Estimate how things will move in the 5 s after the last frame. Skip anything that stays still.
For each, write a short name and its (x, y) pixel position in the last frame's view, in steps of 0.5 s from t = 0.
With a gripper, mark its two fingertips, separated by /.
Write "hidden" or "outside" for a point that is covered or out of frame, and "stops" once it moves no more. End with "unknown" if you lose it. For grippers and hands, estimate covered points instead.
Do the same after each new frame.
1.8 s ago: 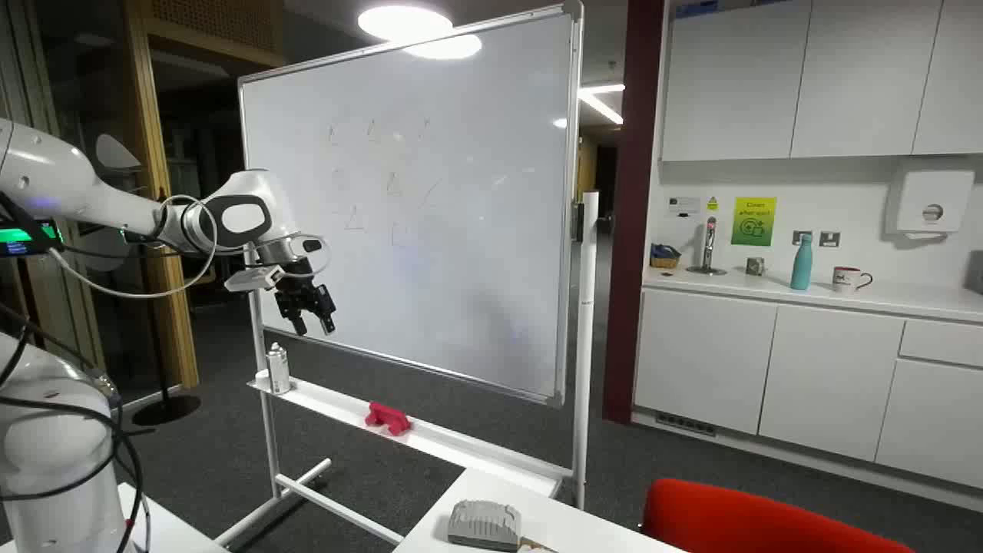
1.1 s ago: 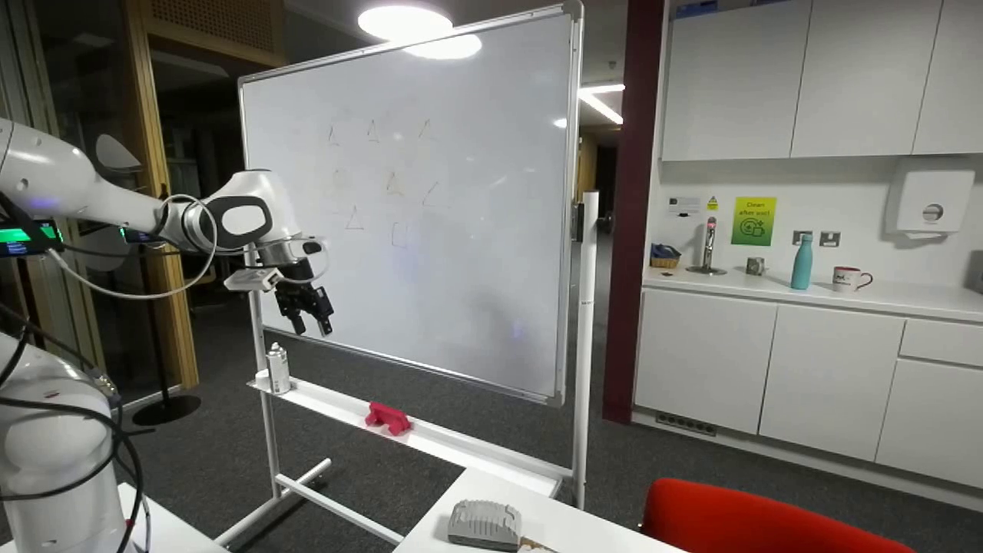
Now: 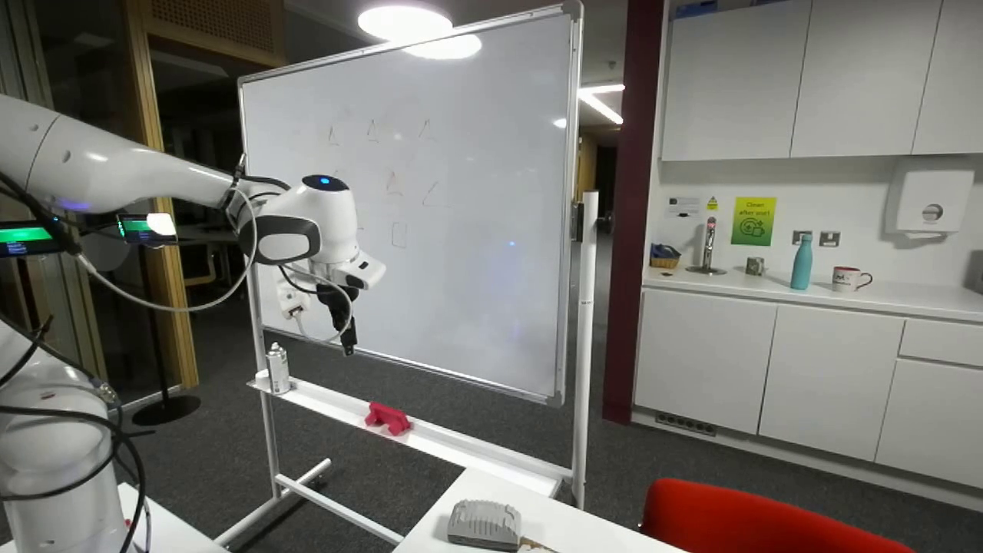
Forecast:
gripper: (350, 354)/(340, 328) (350, 363)/(349, 337) (384, 390)/(392, 363) (384, 388)/(391, 360) (396, 394)/(400, 361) (435, 422)/(444, 391) (459, 447)/(470, 418) (462, 455)/(473, 426) (464, 471)/(476, 442) (481, 505)/(492, 474) (484, 526)/(493, 495)

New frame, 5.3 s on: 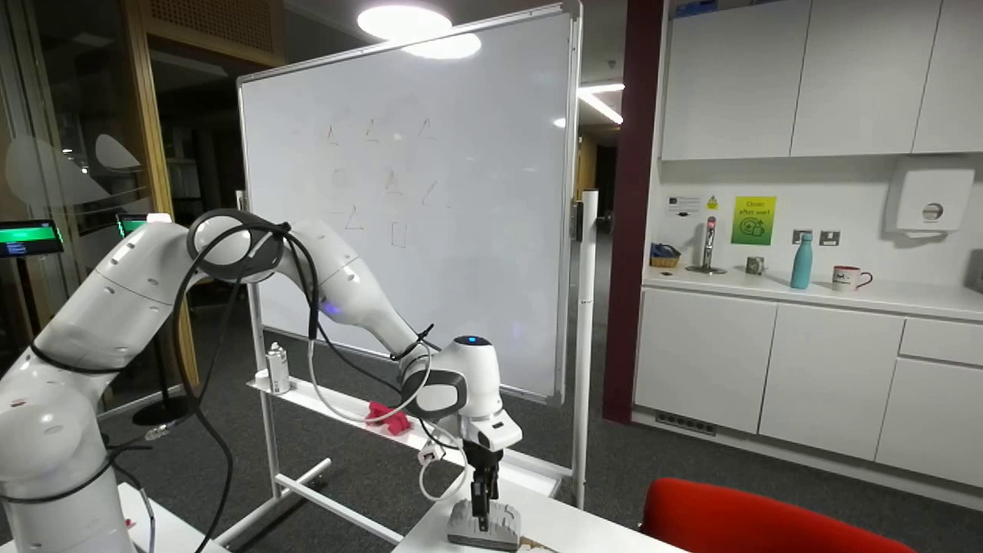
grey whiteboard eraser: (484, 525) (484, 525) (485, 523) (485, 520) (477, 513) (454, 497) (435, 489) (421, 487) stops
gripper: (487, 530)/(494, 500) (490, 533)/(496, 503) (486, 535)/(491, 505) (490, 535)/(493, 514) (485, 530)/(487, 509) (461, 513)/(463, 492) (439, 501)/(439, 483) (428, 500)/(427, 484) stops

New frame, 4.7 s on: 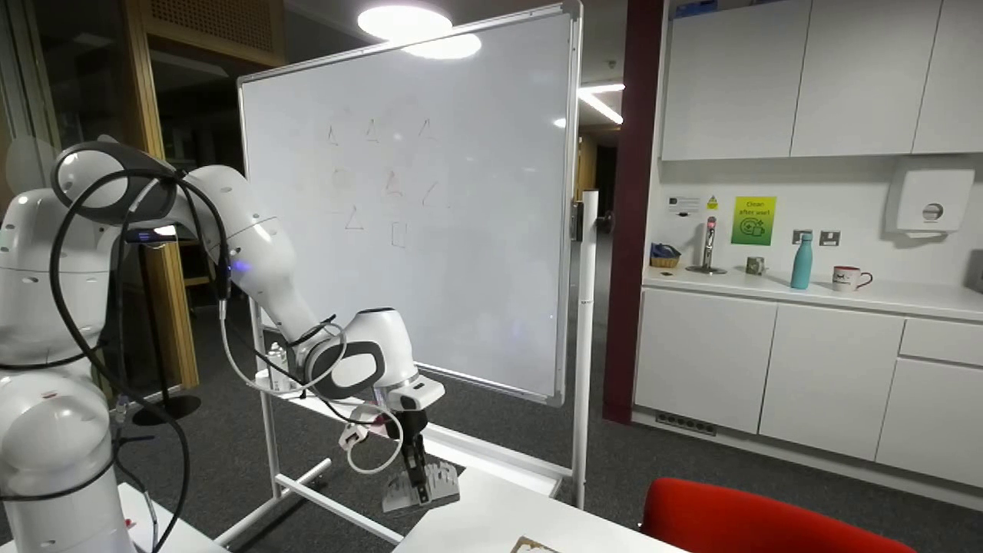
grey whiteboard eraser: (421, 487) (421, 487) (420, 487) (420, 479) (411, 449) (388, 420) (370, 406) (365, 401) (367, 393) stops
gripper: (428, 500)/(427, 484) (428, 500)/(427, 484) (427, 500)/(426, 484) (428, 493)/(426, 478) (423, 458)/(419, 446) (398, 424)/(394, 412) (375, 415)/(374, 407) (373, 406)/(372, 401) (375, 394)/(371, 392) stops

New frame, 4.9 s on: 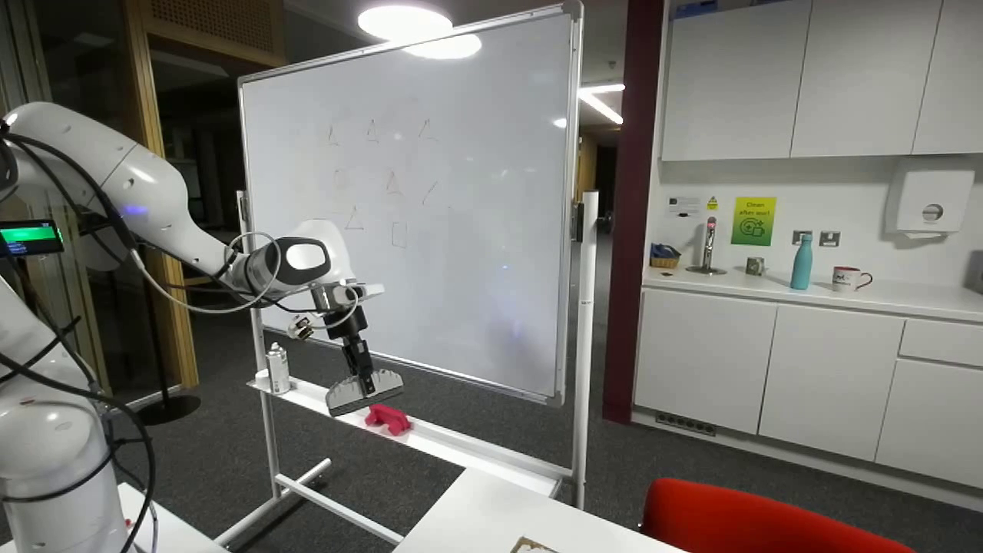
grey whiteboard eraser: (364, 392) (365, 362) (365, 333) (364, 325) (365, 324) (373, 308) (376, 284) (374, 270) (375, 261) (376, 253) (376, 247)
gripper: (374, 394)/(368, 393) (379, 374)/(368, 375) (377, 329)/(366, 333) (376, 321)/(365, 325) (376, 321)/(365, 326) (386, 308)/(374, 310) (386, 275)/(375, 277) (384, 269)/(372, 272) (387, 261)/(374, 263) (386, 247)/(373, 248) (386, 246)/(373, 247)

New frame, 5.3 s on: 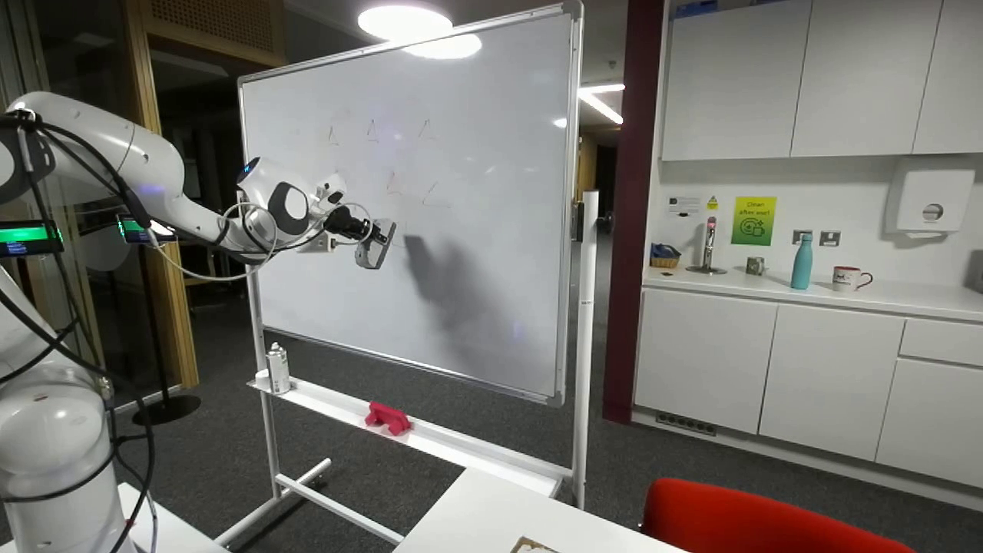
grey whiteboard eraser: (375, 244) (382, 240) (389, 235) (390, 238) (387, 235) (390, 245) (384, 247) (381, 246) (392, 248) (400, 267) (395, 261)
gripper: (385, 241)/(372, 242) (390, 236)/(376, 237) (398, 231)/(384, 233) (399, 234)/(385, 236) (397, 232)/(383, 233) (399, 241)/(385, 242) (398, 247)/(384, 248) (389, 241)/(375, 243) (405, 244)/(392, 247) (410, 263)/(398, 266) (399, 260)/(388, 264)

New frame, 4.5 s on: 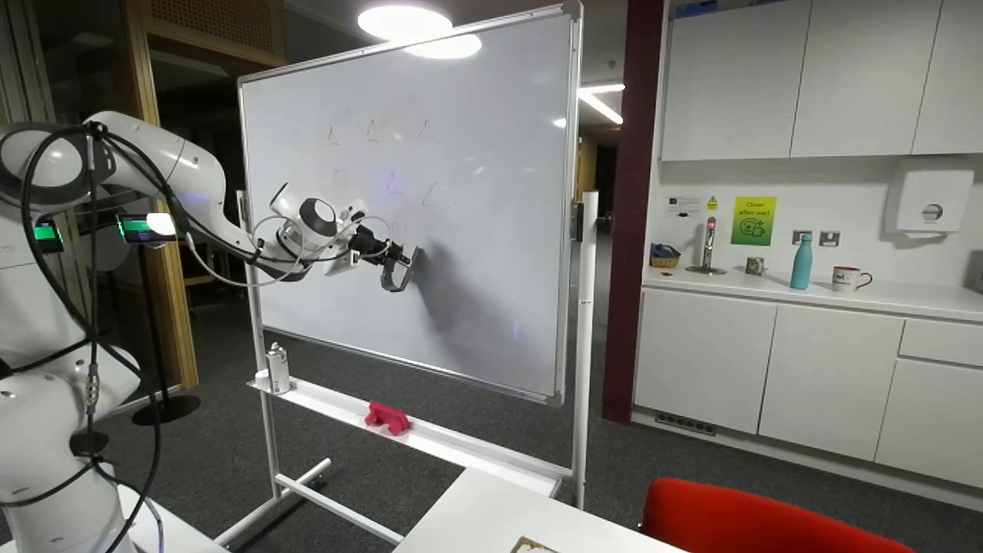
grey whiteboard eraser: (399, 267) (394, 261) (390, 255) (390, 252) (390, 248) (387, 243) (383, 238) (381, 234) (385, 232) stops
gripper: (409, 263)/(397, 267) (399, 259)/(388, 263) (398, 250)/(388, 255) (398, 248)/(386, 254) (399, 240)/(387, 246) (397, 239)/(384, 245) (392, 234)/(379, 240) (391, 228)/(377, 234) (394, 225)/(380, 232) stops

